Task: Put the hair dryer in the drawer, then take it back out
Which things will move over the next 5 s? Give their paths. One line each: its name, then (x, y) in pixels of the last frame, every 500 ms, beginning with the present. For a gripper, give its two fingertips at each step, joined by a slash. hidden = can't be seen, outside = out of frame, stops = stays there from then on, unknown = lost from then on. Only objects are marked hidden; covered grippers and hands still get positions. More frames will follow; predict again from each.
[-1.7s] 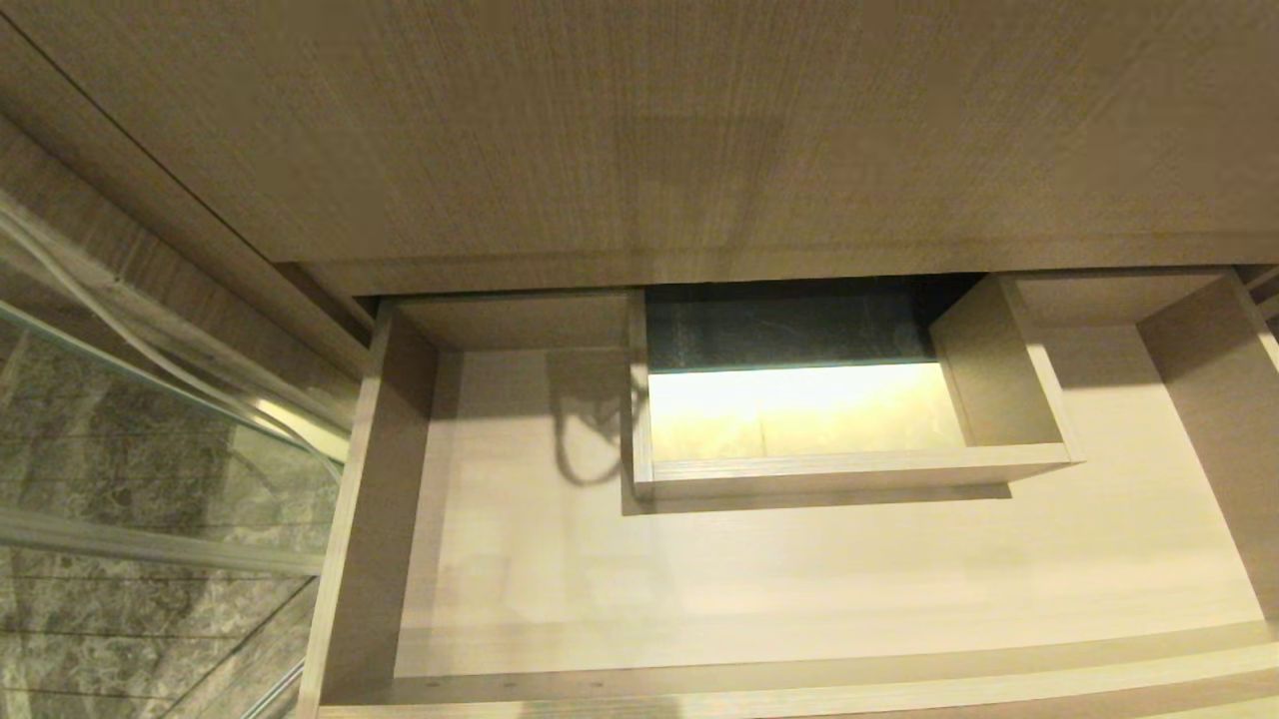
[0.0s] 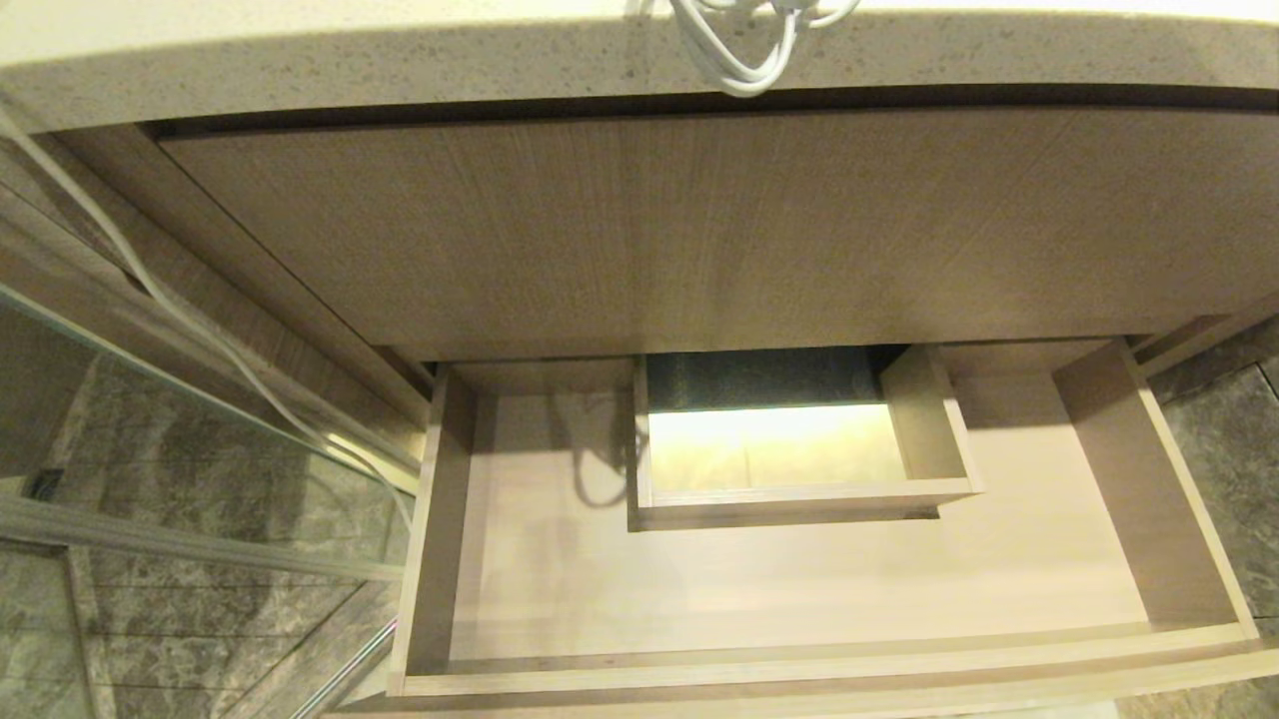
wooden drawer: (805, 537) (794, 547) (785, 557) (783, 558) (780, 559) (779, 559) (779, 559) (779, 559) (779, 559) (781, 571) (783, 582)
white hair dryer with cord: (735, 6) (646, 36) (630, 134) (630, 152) (631, 170) (632, 178) (632, 178) (632, 178) (632, 178) (632, 196) (630, 210)

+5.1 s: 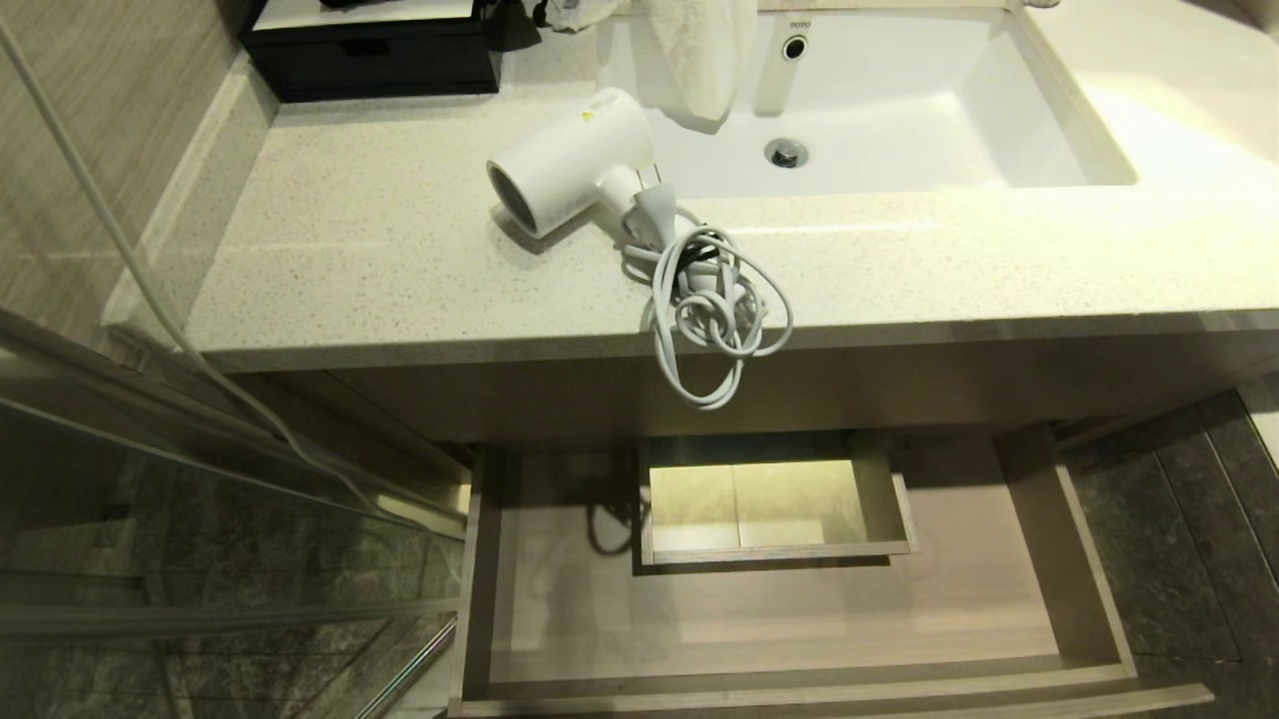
wooden drawer: (783, 583) (783, 585) (783, 585) (783, 581) (781, 573) (782, 571) (793, 573) (848, 587) (853, 591) (863, 595) (906, 610)
white hair dryer with cord: (630, 212) (630, 215) (630, 216) (629, 210) (627, 200) (628, 197) (656, 188) (816, 176) (823, 182) (864, 188) (1044, 217)

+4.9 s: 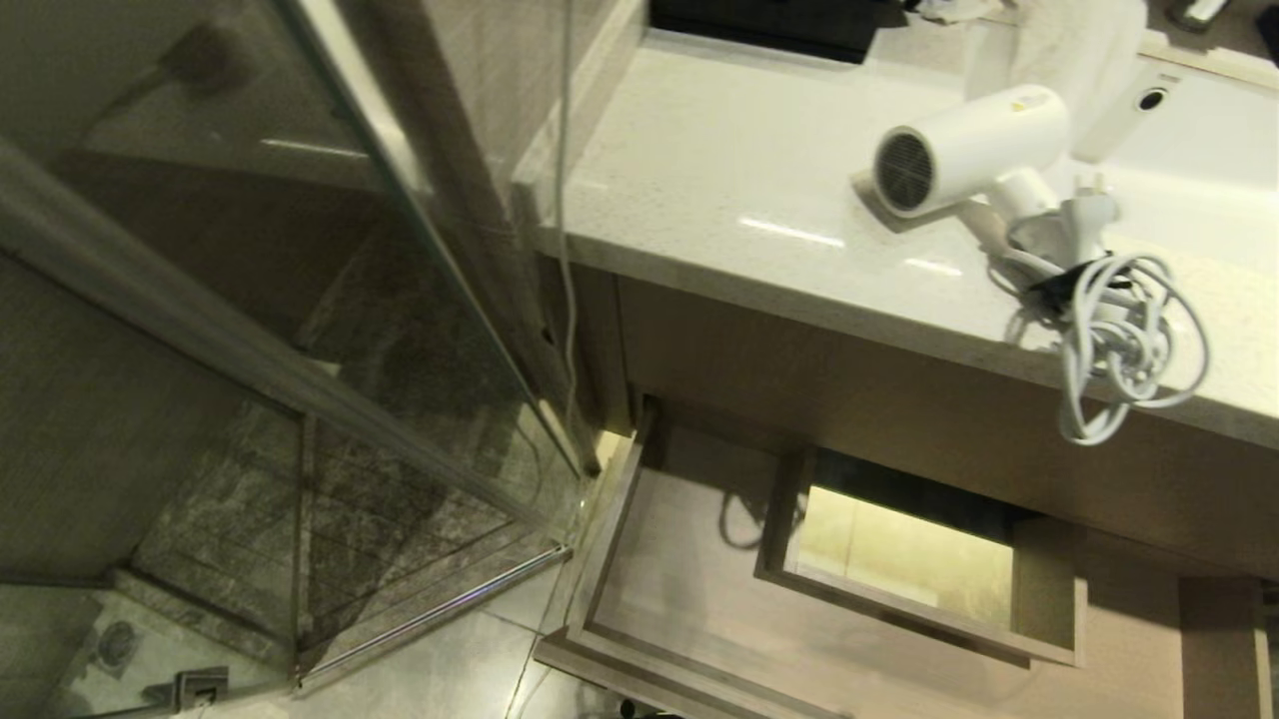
wooden drawer: (903, 609) (920, 616) (936, 623) (951, 629) stops
white hair dryer with cord: (1037, 216) (1090, 225) (1142, 233) (1191, 242) stops
right gripper: outside outside outside outside outside outside outside outside (1165, 245)/(1226, 107) (1135, 267)/(1189, 127) (1115, 264)/(1164, 133)

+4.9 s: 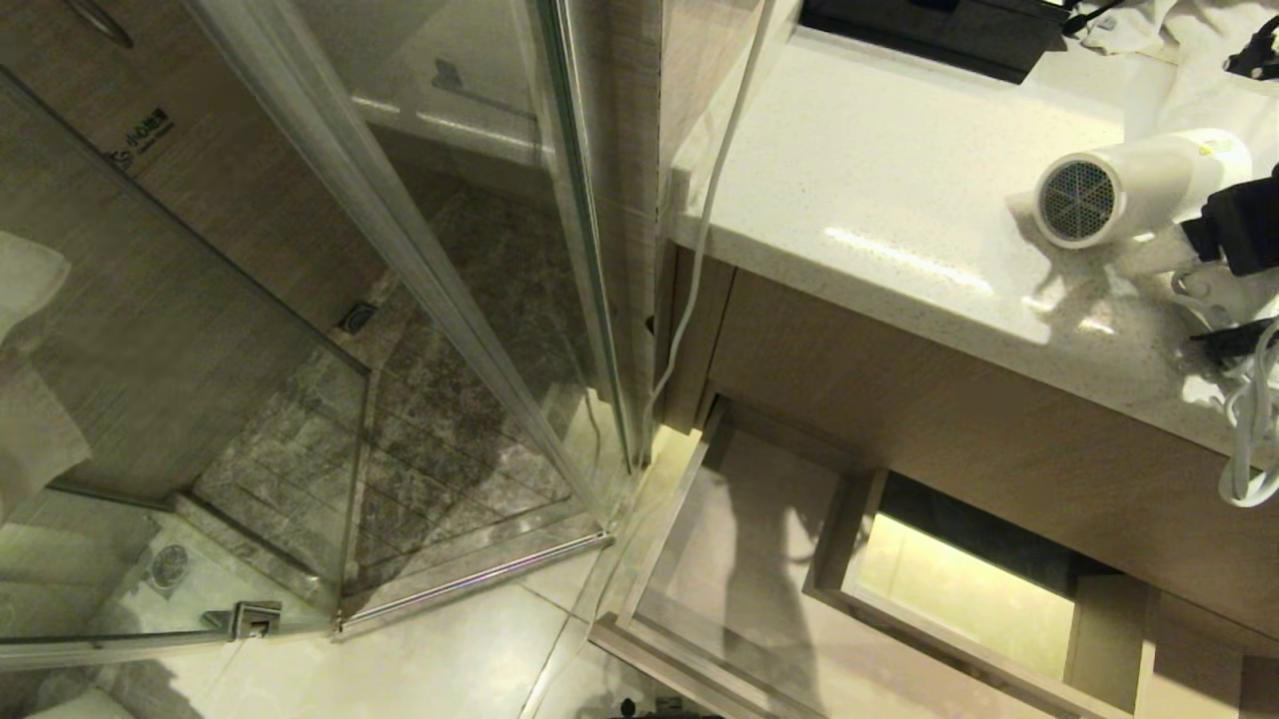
white hair dryer with cord: (1193, 244) (1193, 246) (1202, 247) (1242, 236) (1268, 214) hidden hidden hidden hidden hidden hidden
right gripper: (1117, 266)/(1167, 130) (1110, 258)/(1154, 143) (1128, 256)/(1164, 149) (1198, 256)/(1238, 137) outside outside outside outside outside outside outside

